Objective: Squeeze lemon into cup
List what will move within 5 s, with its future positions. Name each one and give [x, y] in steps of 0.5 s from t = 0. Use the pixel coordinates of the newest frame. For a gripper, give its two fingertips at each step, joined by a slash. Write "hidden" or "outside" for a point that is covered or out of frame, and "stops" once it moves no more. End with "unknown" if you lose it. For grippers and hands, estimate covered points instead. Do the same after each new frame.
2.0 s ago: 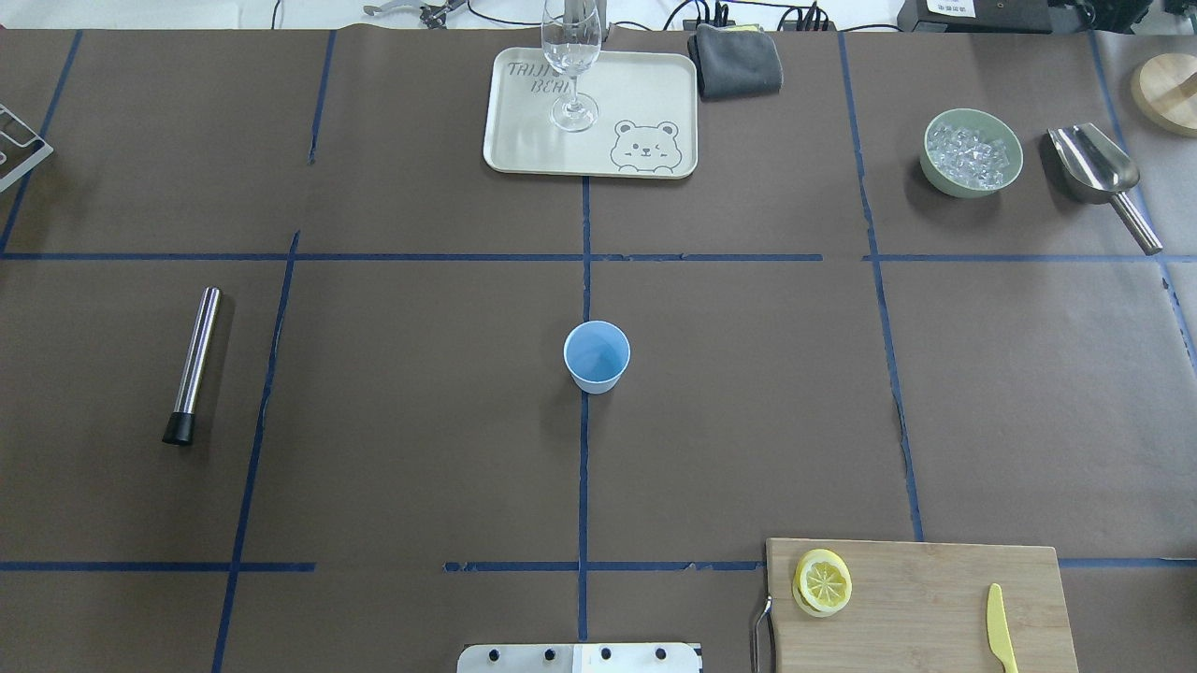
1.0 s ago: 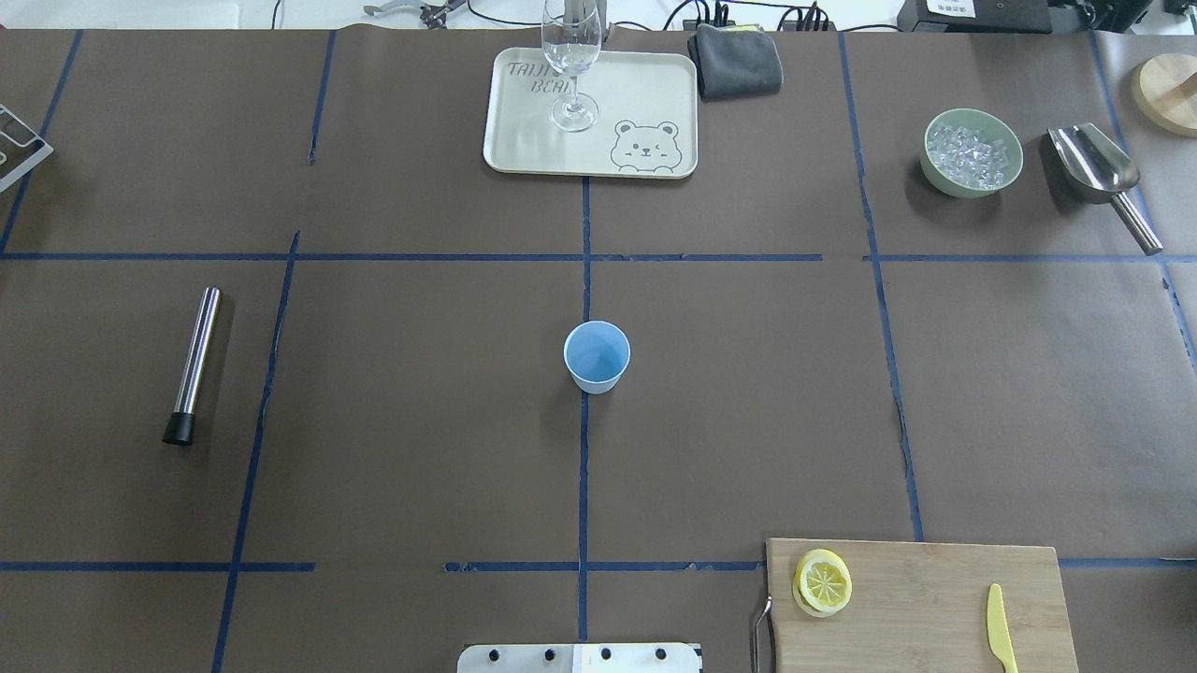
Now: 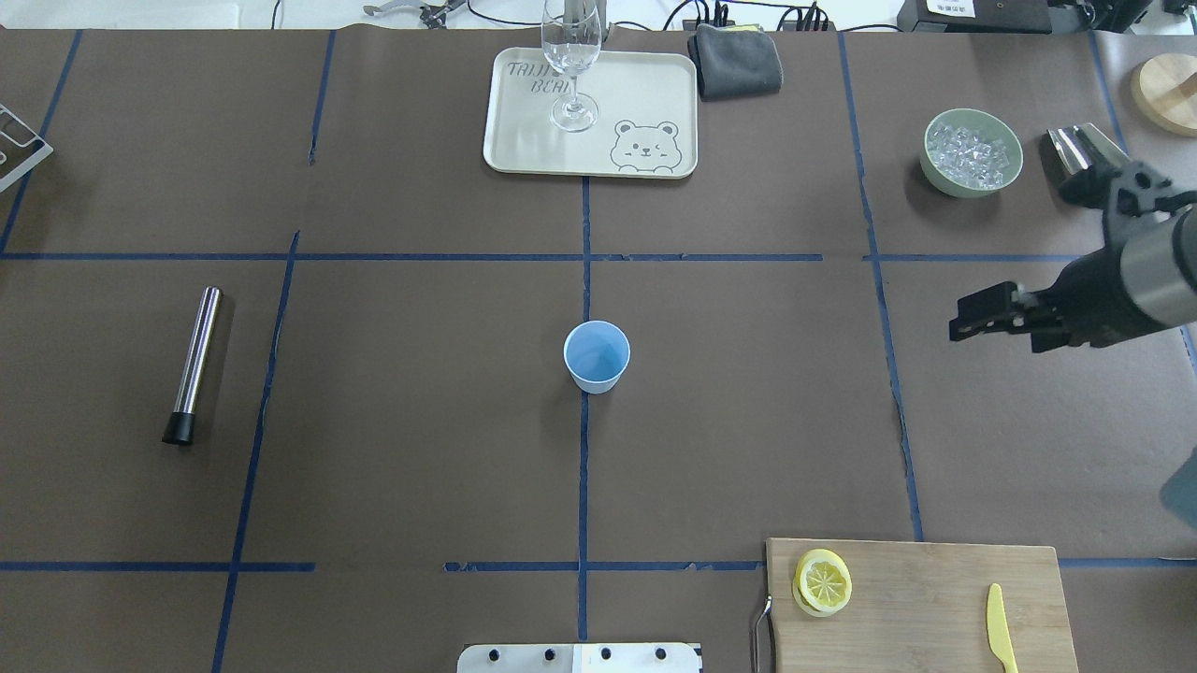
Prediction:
lemon slice: [825, 580] [825, 580] [825, 580] [825, 580] [825, 580] [825, 580] [826, 578] [826, 573] [824, 569] [824, 559] [828, 524]
robot's right gripper: [956, 329]/[1032, 340] [840, 460]/[919, 472] [798, 547]/[875, 558] [795, 573]/[871, 581] [795, 590]/[870, 596] [794, 593]/[867, 599] [804, 593]/[851, 597] [804, 590]/[849, 594] [811, 588]/[840, 591] [812, 580]/[844, 583] [819, 543]/[851, 550]

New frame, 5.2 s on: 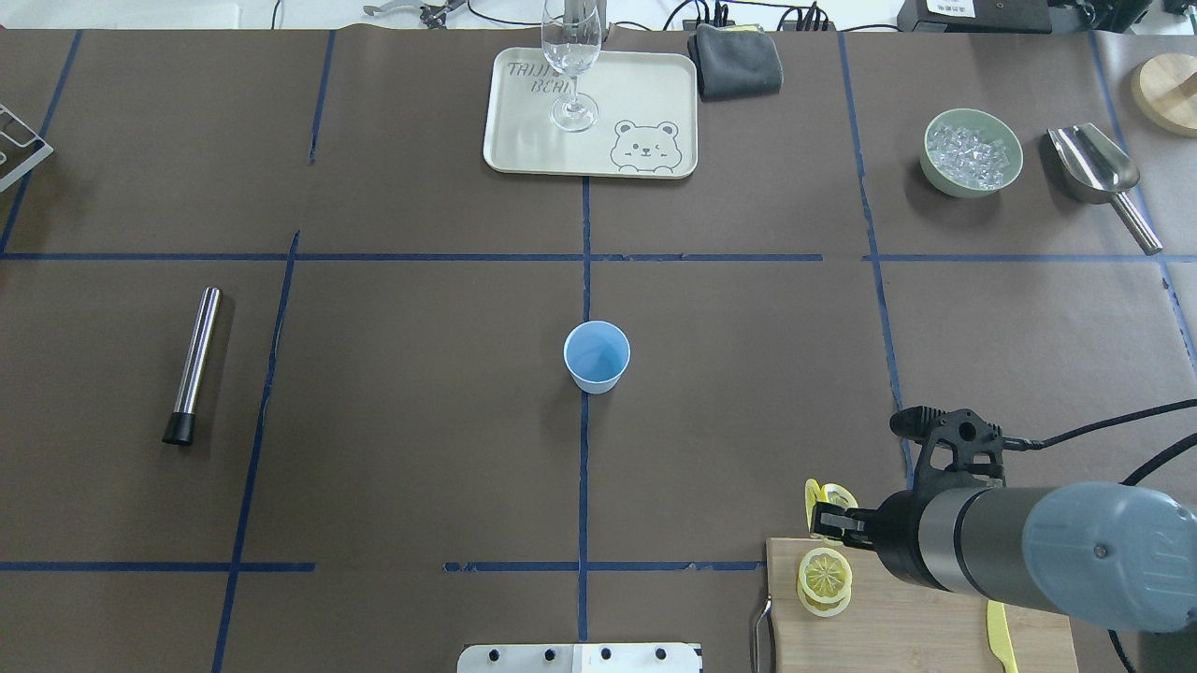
lemon slice: [830, 507] [749, 433] [667, 360] hidden hidden hidden hidden [597, 363] stops
robot's left gripper: outside outside outside outside outside outside outside outside outside outside/[56, 216] [38, 239]/[111, 246]
robot's right gripper: [816, 523]/[848, 530] [761, 449]/[793, 458] [661, 369]/[694, 378] [605, 329]/[637, 336] [597, 331]/[629, 338] [592, 348]/[626, 354] [582, 347]/[624, 355] [574, 344]/[625, 353] [567, 339]/[634, 350] [639, 313]/[718, 321] [823, 282]/[903, 273]

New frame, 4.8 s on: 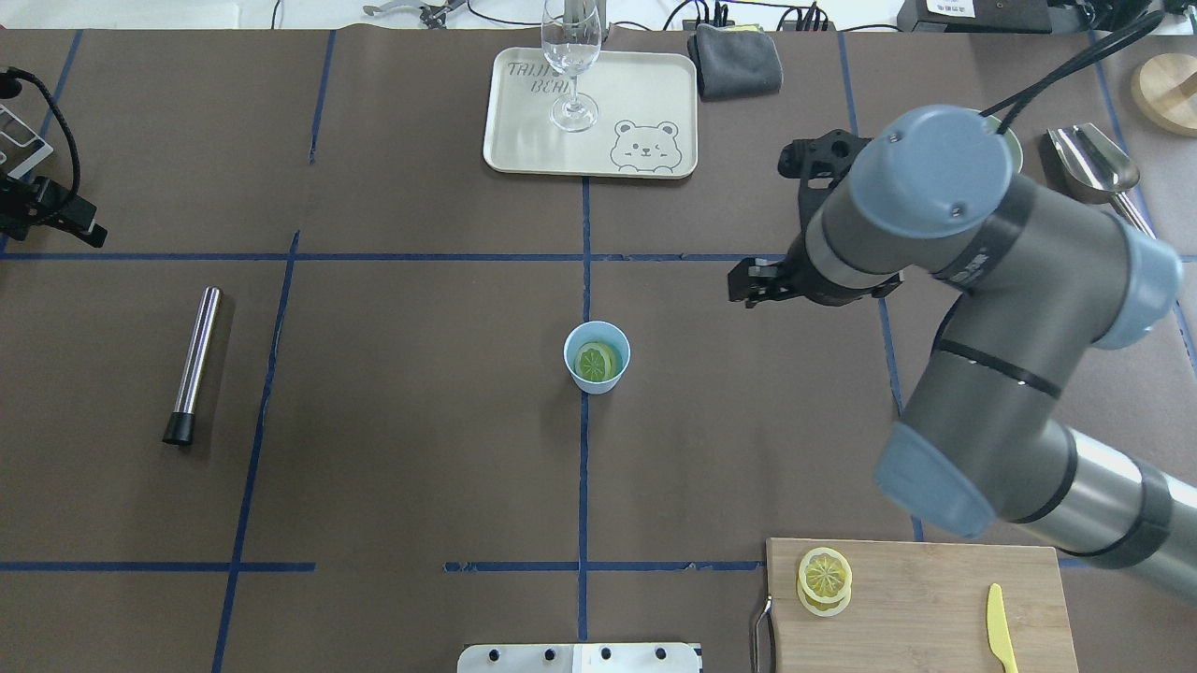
steel muddler with black tip: [193, 366] [193, 366] [193, 366] [193, 366] [193, 366] [193, 366] [193, 366] [193, 366] [193, 366] [192, 361] [193, 331]
robot's left gripper: [26, 232]/[98, 240] [79, 243]/[154, 250] [117, 275]/[189, 283] [124, 297]/[195, 305] [141, 317]/[210, 326] [149, 324]/[215, 333] [169, 330]/[235, 335] [165, 335]/[231, 340] [166, 338]/[227, 343] [189, 342]/[215, 344] [192, 312]/[212, 315]
robot's right gripper: [754, 298]/[835, 296] [944, 249]/[1023, 233] [1106, 220]/[1181, 202] [1169, 222]/outside stops

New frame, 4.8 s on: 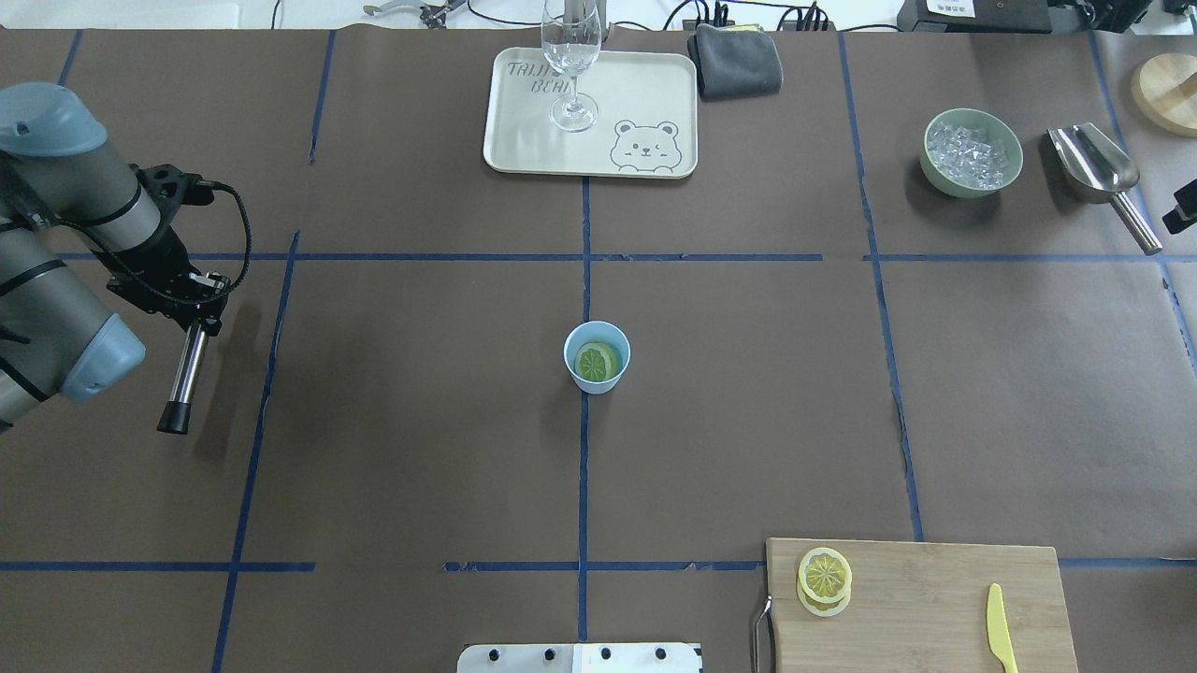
steel muddler with black tip: [191, 355] [197, 289] [252, 225] [404, 174] [480, 177] [534, 204] [550, 264] [552, 283] [563, 292] [575, 301] [586, 309]
robot's left gripper: [195, 330]/[215, 332] [196, 252]/[218, 256] [269, 159]/[293, 166] [407, 140]/[431, 148] [490, 145]/[517, 151] [525, 174]/[552, 181] [534, 236]/[560, 244] [537, 249]/[562, 258] [547, 257]/[572, 266] [567, 260]/[591, 269] [577, 275]/[600, 284]
robot's right gripper: [1173, 226]/outside [1173, 224]/outside [1176, 229]/outside [1182, 241]/outside [1182, 239]/outside [1189, 236]/outside outside outside outside stops

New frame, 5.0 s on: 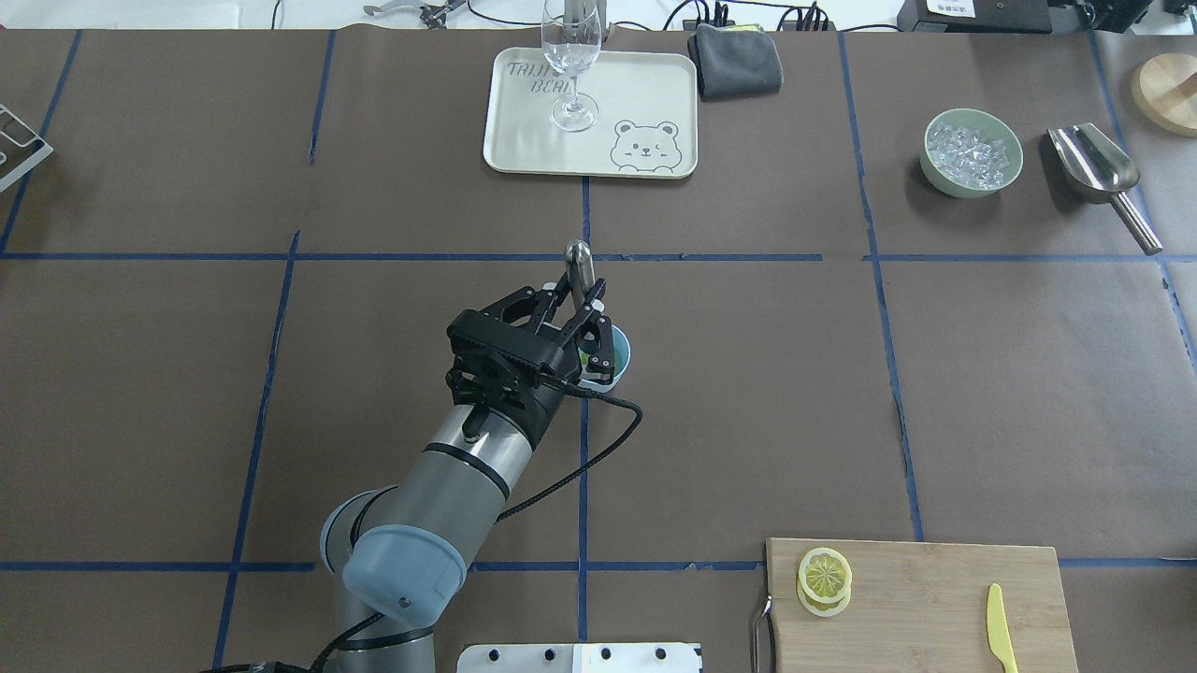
steel muddler with black tip: [585, 308] [588, 320] [589, 325] [589, 326] [591, 326] [594, 315] [595, 286] [551, 221] [477, 172] [342, 195] [210, 217]
robot's left gripper: [576, 273]/[599, 282] [580, 296]/[603, 306] [579, 302]/[601, 311] [579, 304]/[601, 313] [581, 302]/[603, 312] [587, 291]/[611, 301] [588, 260]/[613, 272] [562, 187]/[589, 200] [472, 141]/[495, 158] [355, 188]/[373, 206] [223, 179]/[236, 195]

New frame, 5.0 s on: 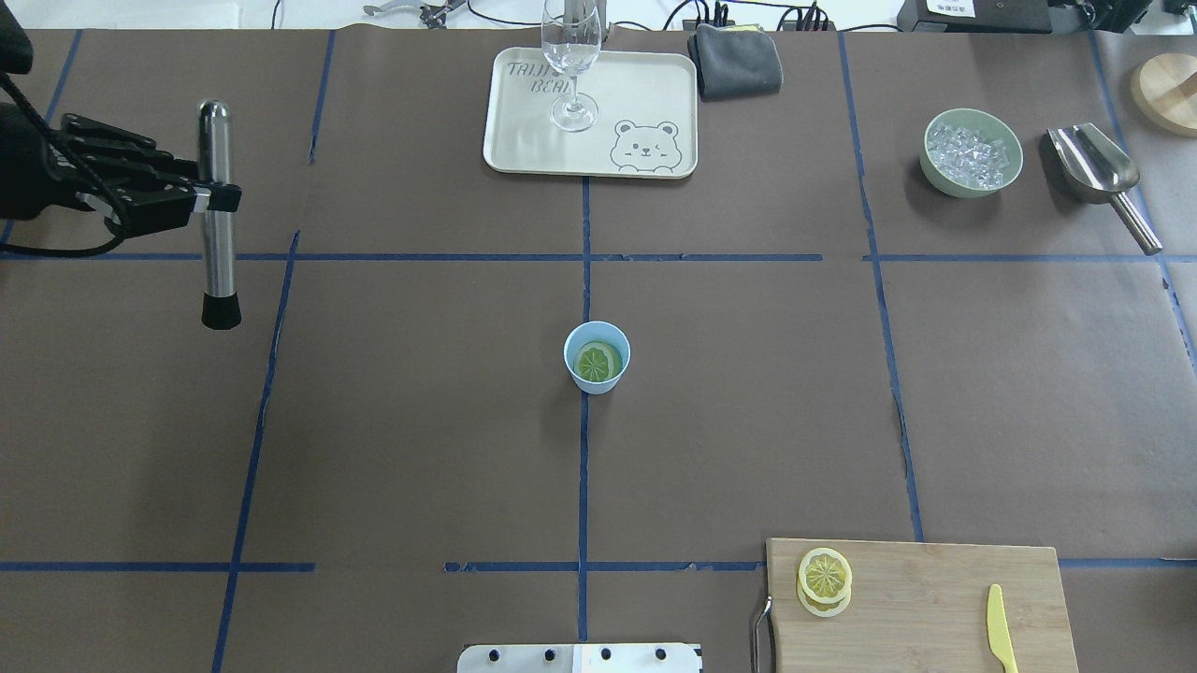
steel muddler with black tip: [217, 217] [138, 215] [82, 246] [56, 300] [89, 339] [136, 354] [165, 369] [192, 384] [202, 383] stops
robot's left gripper: [230, 182]/[243, 198] [143, 179]/[159, 191] [80, 208]/[100, 217] [56, 268]/[79, 273] [102, 305]/[127, 309] [136, 324]/[160, 325] [160, 361]/[184, 363] [189, 360]/[212, 362] [201, 357]/[223, 360] [176, 353]/[239, 360] [164, 321]/[239, 329]

